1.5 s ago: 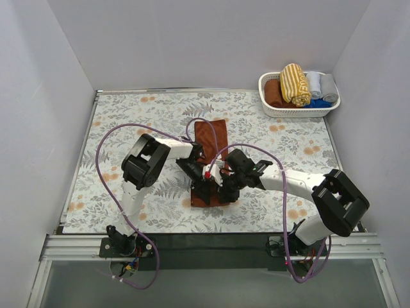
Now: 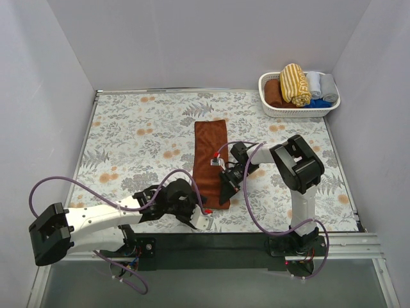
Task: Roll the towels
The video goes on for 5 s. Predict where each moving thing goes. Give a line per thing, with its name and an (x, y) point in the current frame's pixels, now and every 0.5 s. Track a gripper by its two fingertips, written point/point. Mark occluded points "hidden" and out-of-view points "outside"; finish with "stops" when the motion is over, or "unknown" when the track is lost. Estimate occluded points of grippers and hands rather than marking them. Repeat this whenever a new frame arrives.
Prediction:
robot's left gripper: (202, 199)/(197, 214) (208, 202)/(205, 211) (207, 203)/(206, 206) (208, 208)/(207, 210) (208, 205)/(207, 205) (207, 204)/(207, 204) (199, 194)/(198, 197) (182, 174)/(183, 186) (205, 197)/(201, 211) (208, 204)/(207, 207) (207, 205)/(207, 207)
robot's right gripper: (219, 203)/(219, 203) (219, 202)/(220, 202) (221, 195)/(223, 194) (238, 168)/(243, 160) (225, 199)/(227, 186) (217, 210)/(217, 201) (218, 209)/(217, 207) (218, 208)/(218, 207) (218, 208)/(218, 208) (219, 199)/(220, 198) (235, 171)/(239, 162)

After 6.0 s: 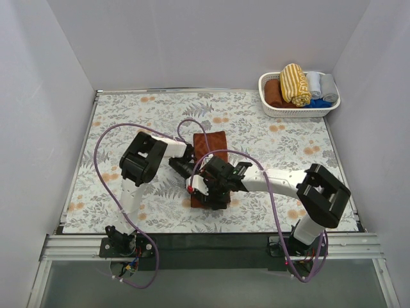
robot's left gripper: (206, 202)/(206, 202) (192, 187)/(192, 190) (187, 179)/(188, 192) (210, 195)/(206, 209) (209, 201)/(208, 203) (208, 202)/(207, 204) (208, 194)/(208, 195) (207, 193)/(207, 193) (206, 193)/(206, 193) (191, 178)/(192, 183) (139, 109)/(154, 130)
robot's right gripper: (213, 208)/(213, 197) (213, 204)/(212, 202) (213, 202)/(213, 201) (213, 203)/(213, 203) (214, 202)/(214, 202) (234, 164)/(237, 162) (249, 161)/(257, 140) (226, 196)/(226, 177) (218, 195)/(217, 189) (216, 199)/(216, 196) (214, 197)/(214, 195)

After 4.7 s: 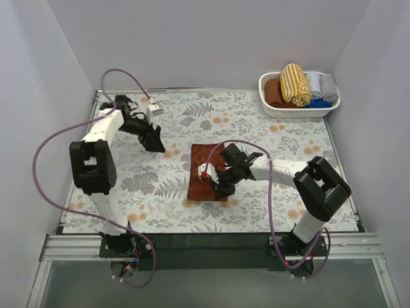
robot's left gripper: (160, 140)/(167, 152) (162, 129)/(170, 151) (200, 188)/(196, 205) (202, 192)/(201, 198) (201, 197)/(201, 200) (202, 194)/(202, 196) (202, 191)/(202, 192) (202, 191)/(202, 191) (198, 178)/(197, 182) (177, 170)/(178, 182) (195, 187)/(191, 201)
robot's right gripper: (216, 198)/(216, 195) (212, 198)/(212, 197) (211, 199)/(212, 198) (212, 198)/(212, 198) (218, 176)/(222, 176) (237, 162)/(239, 157) (221, 187)/(222, 177) (209, 192)/(208, 188) (210, 193)/(210, 191) (208, 191)/(208, 190) (209, 189)/(209, 189)

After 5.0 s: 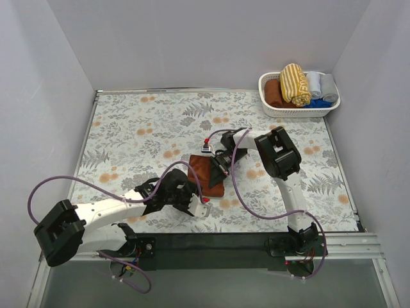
rust-brown towel: (206, 176) (207, 176) (209, 178) (212, 182) (211, 181) (209, 181) stops
robot's left gripper: (196, 187)/(192, 200) (201, 184)/(199, 189) (204, 189)/(202, 193) (207, 188)/(206, 191) (207, 185)/(207, 186) (207, 184)/(206, 185) (200, 172)/(200, 176) (184, 156)/(185, 170) (204, 175)/(200, 190) (204, 184)/(203, 188) (205, 183)/(204, 188)
robot's right gripper: (209, 189)/(209, 189) (209, 188)/(210, 188) (215, 170)/(218, 168) (241, 150)/(246, 143) (234, 178)/(237, 166) (222, 187)/(222, 177) (217, 186)/(217, 184) (215, 188)/(216, 188) (215, 191)/(215, 191) (215, 189)/(217, 190) (237, 165)/(241, 163)

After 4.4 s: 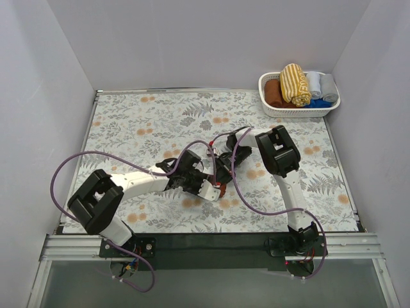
rust-brown towel: (207, 183) (207, 182) (208, 181) (209, 181) (209, 181) (210, 180) (211, 179) (214, 181) (217, 183) (217, 187) (217, 187)
robot's left gripper: (204, 183)/(202, 189) (205, 184)/(204, 189) (206, 181)/(205, 183) (206, 182)/(205, 184) (203, 179)/(202, 183) (185, 162)/(186, 173) (198, 167)/(197, 180) (200, 177)/(199, 180) (204, 180)/(203, 183) (204, 185)/(203, 187) (204, 186)/(203, 187)
robot's right gripper: (215, 190)/(216, 190) (233, 168)/(237, 167) (237, 173)/(241, 163) (216, 185)/(216, 170) (216, 184)/(216, 181) (217, 182)/(217, 179) (219, 183)/(220, 182) (221, 184)/(221, 181) (237, 172)/(242, 160) (225, 189)/(228, 172) (223, 196)/(224, 178)

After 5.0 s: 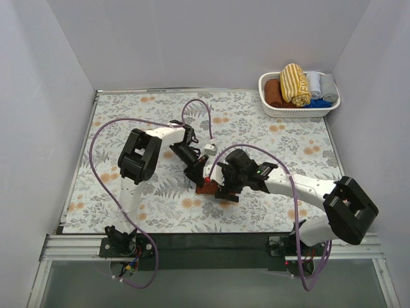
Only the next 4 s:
rust-brown towel: (217, 187) (223, 170) (229, 153) (239, 133) (253, 113) (266, 93) (270, 88) stops
robot's left gripper: (204, 186)/(203, 187) (203, 185)/(203, 186) (183, 147)/(186, 159) (170, 110)/(183, 127) (166, 122)/(179, 138) (164, 127)/(177, 143) (165, 132)/(177, 147) (165, 133)/(177, 147) (161, 121)/(175, 134)
robot's right gripper: (223, 197)/(224, 178) (224, 192)/(225, 183) (231, 184)/(232, 181) (251, 102)/(254, 100) (275, 77)/(279, 76) (271, 90)/(275, 89) (267, 95)/(280, 94) (264, 95)/(284, 93) (266, 79)/(288, 73)

